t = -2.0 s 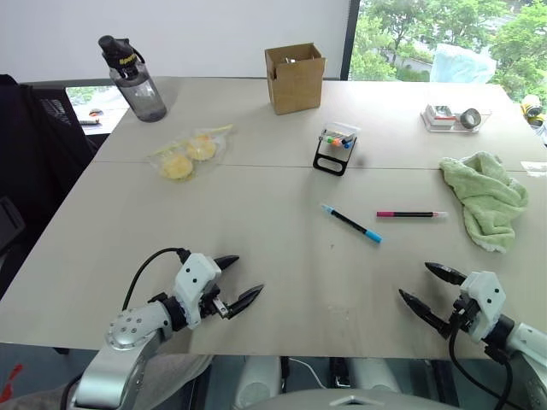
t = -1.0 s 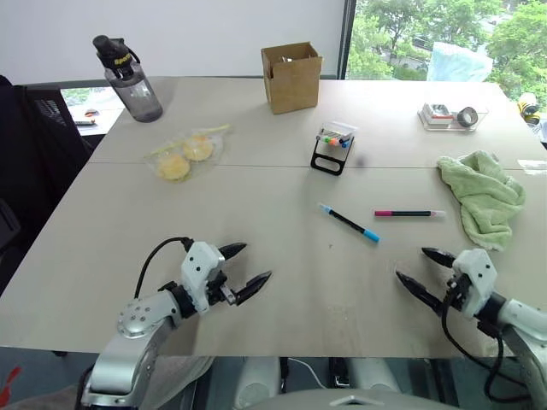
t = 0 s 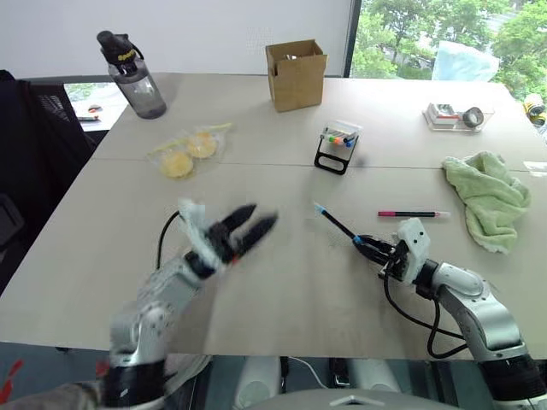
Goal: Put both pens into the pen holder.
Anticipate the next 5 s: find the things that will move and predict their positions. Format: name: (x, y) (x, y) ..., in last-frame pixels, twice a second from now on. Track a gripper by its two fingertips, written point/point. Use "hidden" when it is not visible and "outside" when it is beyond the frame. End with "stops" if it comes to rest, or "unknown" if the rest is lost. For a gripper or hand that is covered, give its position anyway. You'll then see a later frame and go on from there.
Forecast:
black pen with blue cap: (339, 225) (312, 209) (303, 207) (305, 208) (310, 213) (307, 212) (308, 218) (310, 208) (313, 148) (319, 134) (323, 130)
left gripper: (256, 204)/(278, 214) (284, 177)/(287, 176) (288, 170)/(291, 171) (306, 175)/(310, 179) (323, 186)/(326, 193) (321, 184)/(324, 190) (324, 186)/(327, 192) (312, 176)/(320, 193) (271, 160)/(285, 175) (258, 160)/(276, 176) (252, 158)/(272, 172)
right gripper: (352, 242)/(357, 237) (329, 229)/(333, 224) (319, 230)/(330, 214) (309, 228)/(329, 199) (305, 219)/(318, 203) (306, 214)/(311, 208) (301, 215)/(306, 209) (298, 204)/(303, 199) (300, 154)/(304, 146) (308, 131)/(308, 122) (312, 126)/(312, 117)

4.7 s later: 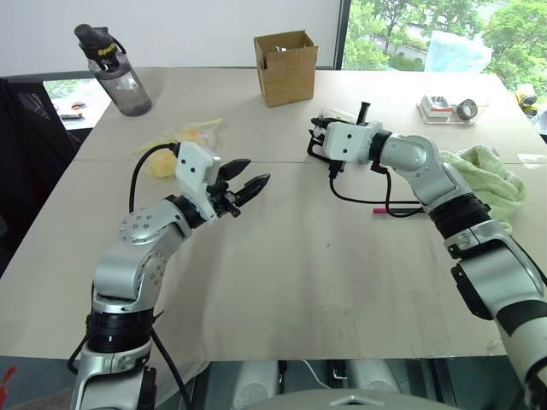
black pen with blue cap: (321, 132) (323, 129) (325, 125) (326, 124) hidden (333, 121) (333, 121) (335, 121) (338, 121) stops
black pen with pink cap: (409, 210) (409, 210) (409, 210) (409, 210) (409, 210) (409, 210) (409, 207) (383, 196) (336, 183) (327, 190) (328, 206)
left gripper: (251, 160)/(271, 174) (252, 157)/(272, 171) (254, 154)/(274, 168) (251, 147)/(271, 161) (262, 159)/(280, 175) (278, 185)/(292, 204) (287, 210)/(297, 232) (296, 197)/(306, 214) (307, 158)/(315, 161) (323, 161)/(327, 163) (332, 178)/(336, 184)
right gripper: (311, 128)/(310, 120) (313, 125)/(313, 116) (314, 122)/(315, 113) (312, 126)/(320, 100) (349, 163)/(362, 126) (402, 202)/(411, 175) (423, 212)/(428, 198) (399, 209)/(402, 203) (353, 205)/(355, 199) (339, 209)/(341, 193) (320, 211)/(324, 199)

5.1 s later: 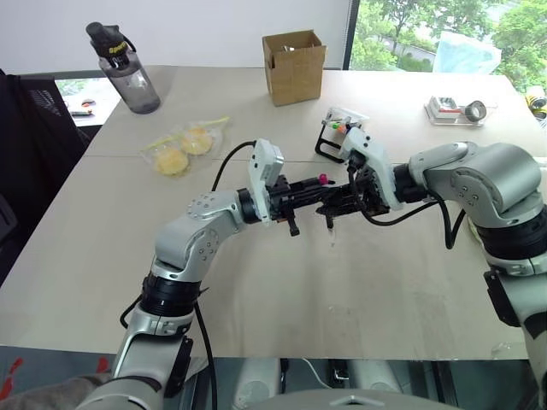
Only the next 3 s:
black pen with pink cap: (328, 208) (325, 209) (325, 174) (325, 138) (327, 117) hidden hidden
left gripper: (333, 181)/(337, 188) (331, 171)/(338, 181) (300, 160)/(316, 175) (268, 149)/(294, 168) (245, 142)/(277, 162) (244, 145)/(276, 164) (244, 147)/(275, 166)
right gripper: (315, 211)/(320, 201) (315, 208)/(319, 201) (314, 172)/(316, 164) (313, 137)/(314, 128) (313, 118)/(316, 104) (313, 125)/(321, 92) (313, 128)/(325, 87)

